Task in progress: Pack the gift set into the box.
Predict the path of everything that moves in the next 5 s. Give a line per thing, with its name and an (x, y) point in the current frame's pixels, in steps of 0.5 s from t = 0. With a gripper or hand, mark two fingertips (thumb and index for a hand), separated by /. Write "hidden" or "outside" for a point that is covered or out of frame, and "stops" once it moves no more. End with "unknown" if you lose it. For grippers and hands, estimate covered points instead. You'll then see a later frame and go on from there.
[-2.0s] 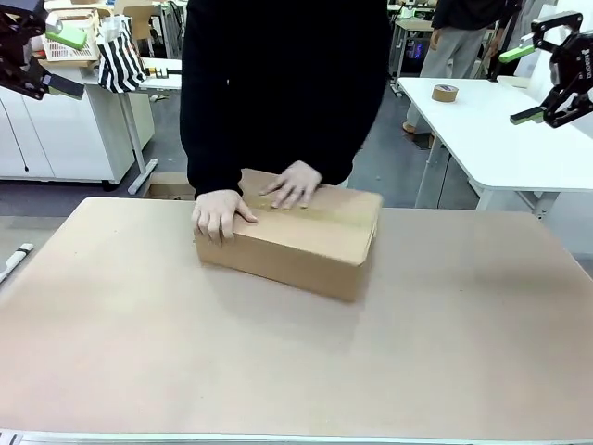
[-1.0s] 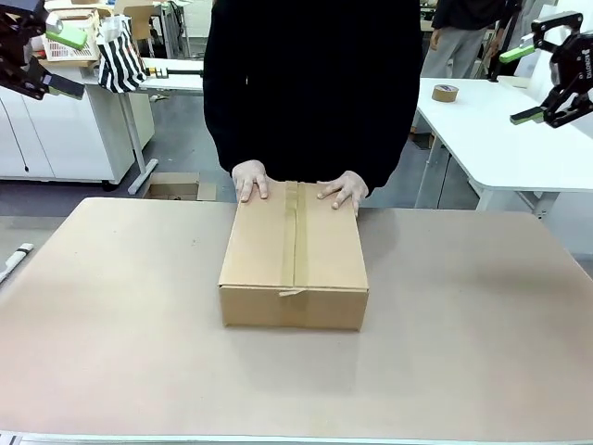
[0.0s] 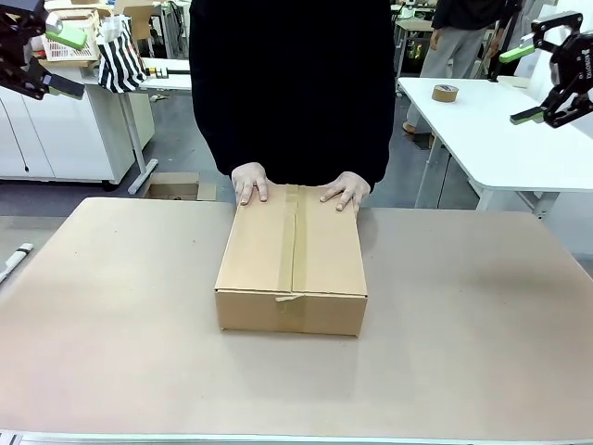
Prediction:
robot's left gripper: (85, 46)/(84, 90) (99, 53)/(93, 90) (214, 108)/(207, 99) (213, 124)/(213, 117) (227, 167)/(248, 147) (214, 193)/(237, 165) (236, 214)/(246, 184) (249, 243)/(260, 209) (257, 262)/(268, 227) stops
robot's right gripper: (512, 121)/(501, 64) (501, 119)/(490, 63) (385, 103)/(365, 80) (376, 112)/(352, 101) (336, 142)/(344, 149) (352, 183)/(355, 210) (344, 192)/(340, 218) (323, 214)/(328, 248) (322, 234)/(327, 265) (328, 232)/(331, 262) (327, 231)/(330, 260)

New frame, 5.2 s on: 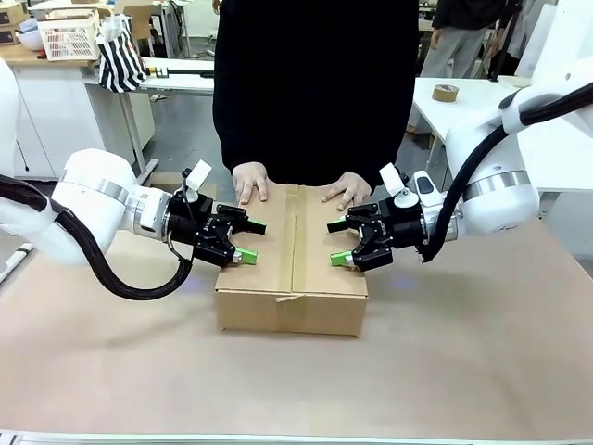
roll of brown packing tape: (445, 93) (445, 93) (445, 93) (445, 93) (453, 82) (422, 62) (358, 72) (326, 105) (317, 122) (307, 131) (304, 149)
hand on the left: (269, 185)/(263, 200) outside outside (348, 179)/(341, 187) (352, 172)/(345, 182) (360, 107)/(360, 116) (348, 59)/(351, 68) (326, 80)/(329, 88) (317, 96)/(320, 102) (306, 103)/(308, 117) (306, 141)/(310, 155)
hand on the right: (322, 199)/(338, 210) (336, 178)/(347, 188) (350, 157)/(356, 166) (401, 109)/(412, 116) (442, 78)/(457, 76) (416, 57)/(419, 61) (358, 58)/(356, 70) (330, 90)/(335, 92) (322, 102)/(325, 107) (307, 105)/(316, 115) (299, 118)/(317, 132)

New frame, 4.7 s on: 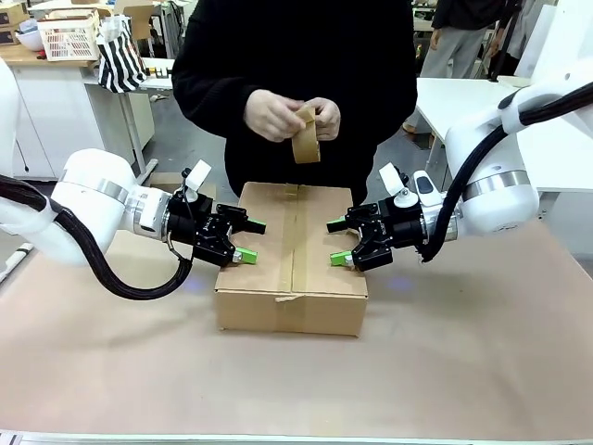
roll of brown packing tape: (305, 136) (304, 158) (309, 166) (312, 161) (307, 163) (302, 164) (296, 166) (297, 182) (297, 188) (297, 188) (298, 182)
hand on the left: (304, 106)/(305, 124) (307, 164)/(313, 176) (303, 148)/(310, 168) (307, 146)/(311, 158) (305, 175)/(307, 187) (302, 204)/(303, 216) (300, 234)/(299, 246) (301, 292)/(298, 303) (299, 317)/(294, 332) (295, 319)/(289, 340) (314, 263)/(298, 298)
hand on the right: (302, 107)/(315, 119) (297, 125)/(318, 141) (307, 133)/(323, 152) (311, 129)/(325, 147) (305, 133)/(320, 150) (298, 136)/(315, 154) (292, 140)/(310, 157) (293, 162)/(311, 175) (293, 171)/(311, 182) (293, 171)/(311, 182) (291, 162)/(311, 174)

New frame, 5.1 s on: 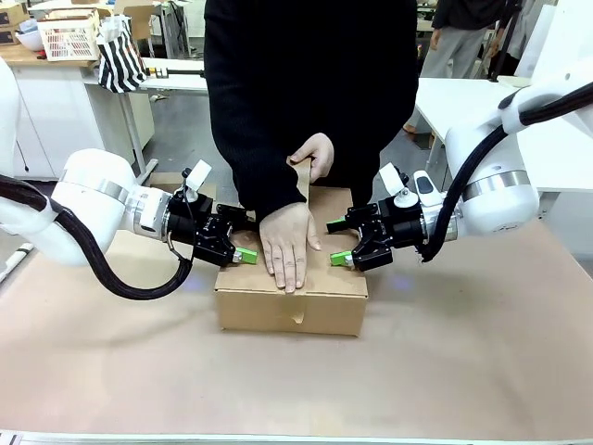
roll of brown packing tape: (298, 180) (300, 162) (301, 158) (296, 177) (296, 184) (335, 182) (367, 193) (367, 194) (367, 196) (367, 197) hidden
hand on the left: (319, 248)/(300, 286) (315, 235)/(301, 268) (312, 218)/(301, 247) (313, 222)/(302, 245) (313, 198)/(308, 220) (310, 182)/(308, 202) (308, 193)/(309, 199) outside outside outside outside
hand on the right: (291, 160)/(310, 172) (296, 140)/(312, 154) (296, 149)/(311, 157) (293, 172)/(308, 179) (296, 173)/(307, 183) (322, 165)/(338, 176) (357, 176)/(372, 186) (360, 183)/(374, 190) (363, 189)/(376, 194) (366, 195)/(378, 197) outside
robot's left gripper: (257, 259)/(266, 231) (257, 259)/(266, 231) (257, 259)/(266, 230) (257, 259)/(266, 230) (257, 260)/(266, 231) (257, 260)/(266, 231) (257, 260)/(266, 231) (257, 259)/(266, 230) (257, 259)/(266, 230) (257, 259)/(266, 230) (269, 247)/(282, 220)
robot's right gripper: (327, 231)/(330, 260) (327, 231)/(330, 260) (327, 231)/(330, 260) (327, 231)/(330, 260) (327, 231)/(330, 260) (327, 231)/(330, 260) (327, 231)/(330, 260) (327, 231)/(330, 260) (327, 231)/(330, 260) (327, 231)/(330, 260) (316, 226)/(321, 252)

